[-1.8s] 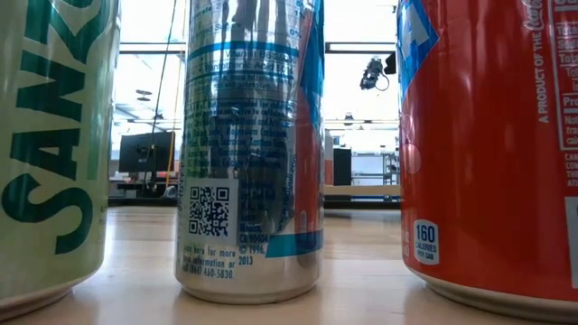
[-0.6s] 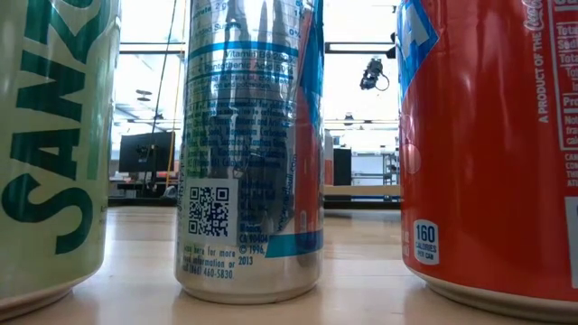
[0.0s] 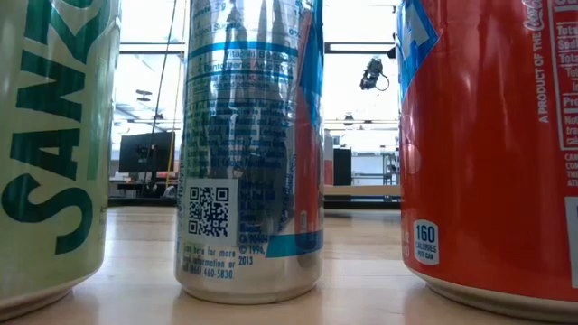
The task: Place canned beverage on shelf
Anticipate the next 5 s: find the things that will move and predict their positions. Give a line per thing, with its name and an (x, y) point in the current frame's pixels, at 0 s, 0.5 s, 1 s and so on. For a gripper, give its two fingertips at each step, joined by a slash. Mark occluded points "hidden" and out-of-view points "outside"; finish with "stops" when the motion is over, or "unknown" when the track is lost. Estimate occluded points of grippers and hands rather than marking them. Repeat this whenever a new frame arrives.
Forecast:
silver and blue Red Bull can: (253, 131) (256, 130) (279, 127) (302, 124) (322, 122) (330, 124) (338, 125) (341, 136) (344, 147) (342, 150) (340, 151)
robot's left gripper: (285, 9)/outside (285, 63)/outside (276, 75)/(268, 39) (303, 67)/(298, 55) (329, 94)/(328, 93) (331, 108)/(333, 108) (336, 106)/(344, 104) (345, 114)/(353, 113) (343, 123)/(351, 122) (342, 130)/(350, 130) (341, 131)/(350, 131)
robot's right gripper: (397, 20)/(391, 41) (391, 28)/(387, 47) (391, 30)/(387, 48) (393, 32)/(388, 50) (402, 43)/(396, 59) (410, 57)/(405, 73) (415, 52)/(409, 70) stops

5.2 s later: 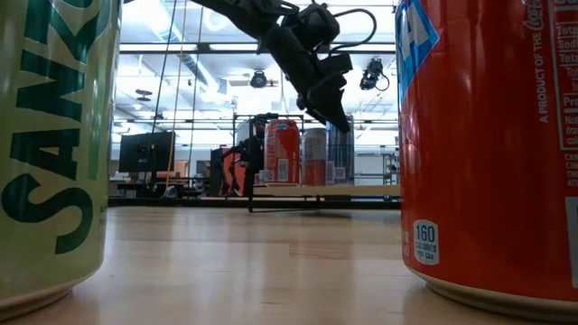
robot's left gripper: (340, 131)/(349, 132) (339, 123)/(347, 129) (339, 107)/(348, 111) (339, 107)/(348, 111) (332, 111)/(341, 116) (325, 113)/(333, 120) (322, 115)/(329, 123) (326, 89)/(330, 103) (339, 62)/(360, 35) outside outside
robot's right gripper: (418, 49)/(411, 68) (418, 49)/(411, 68) (417, 48)/(410, 67) (417, 48)/(411, 67) (417, 48)/(411, 67) (417, 48)/(411, 67) (417, 48)/(411, 67) (421, 42)/(412, 64) (425, 35)/(413, 59) (420, 28)/(409, 53) (409, 15)/(399, 38)

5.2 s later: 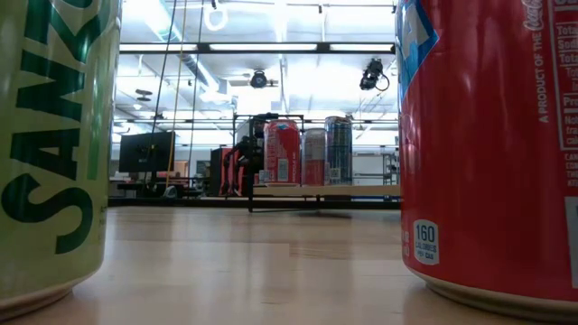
green Sanzo can: (20, 135) (20, 135) (33, 135) (45, 135) (128, 130) (228, 129) (292, 122) (316, 125) (315, 138) (312, 144) (312, 142)
robot's left gripper: outside outside (53, 77)/outside (95, 84)/outside (166, 98)/(125, 56) (255, 119)/(245, 108) (301, 94)/(303, 88) (305, 113)/(321, 109) (306, 127)/(326, 123) (304, 128)/(324, 124) (306, 128)/(329, 122)
robot's right gripper: (404, 14)/(395, 36) (401, 11)/(393, 34) (401, 9)/(393, 32) (401, 10)/(393, 33) (404, 7)/(395, 34) (416, 16)/(404, 43) (416, 20)/(404, 44) (410, 32)/(399, 52) (405, 40)/(395, 58) stops

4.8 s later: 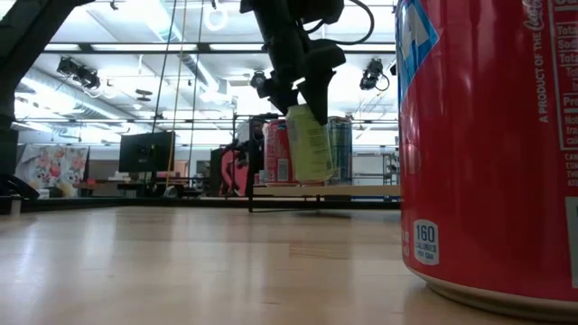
green Sanzo can: (311, 144) (313, 141) (319, 138) (323, 146) stops
robot's left gripper: (303, 128)/(325, 124) (309, 127)/(331, 121) (314, 124)/(337, 118) (320, 135)/(344, 130) (319, 138)/(344, 134) (319, 132)/(346, 128) (328, 96)/(353, 92) (332, 103)/(359, 87) (328, 107)/(356, 88) (329, 118)/(358, 102) (333, 121)/(362, 106)

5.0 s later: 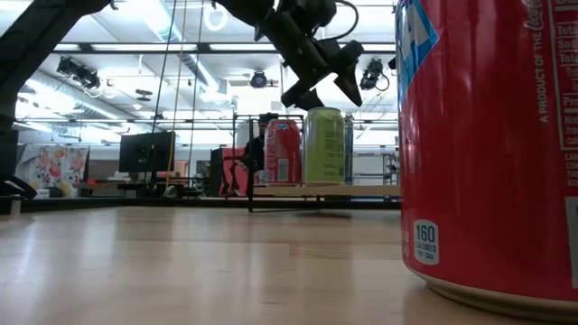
silver and blue Red Bull can: (339, 151) (345, 150) (350, 149) stops
robot's left gripper: (333, 121)/(362, 106) (338, 120)/(367, 103) (342, 118)/(372, 100) (343, 114)/(372, 97) (349, 76)/(376, 60) (365, 28)/outside outside outside outside outside outside
robot's right gripper: (403, 31)/(393, 51) (404, 31)/(393, 51) (404, 30)/(393, 51) (404, 31)/(393, 51) outside/(415, 24) outside/(436, 11) outside outside outside outside outside

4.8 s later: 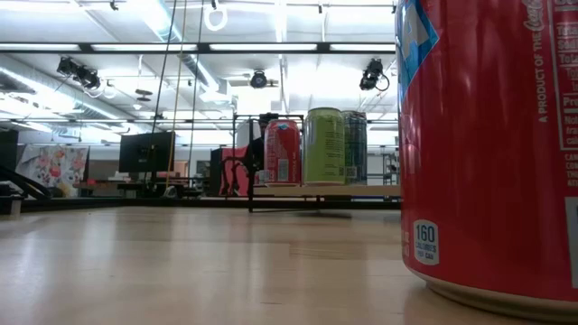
red soda can: hidden hidden hidden hidden hidden hidden hidden hidden (396, 74) (403, 111) (405, 127)
robot's left gripper: outside outside outside outside outside outside outside outside (285, 11)/(289, 19) (270, 19)/(265, 35) (286, 91)/(268, 116)
robot's right gripper: outside outside outside outside outside outside outside (439, 10)/(428, 35) (410, 67)/(394, 78) (420, 104)/(402, 114) (427, 136)/(410, 143)

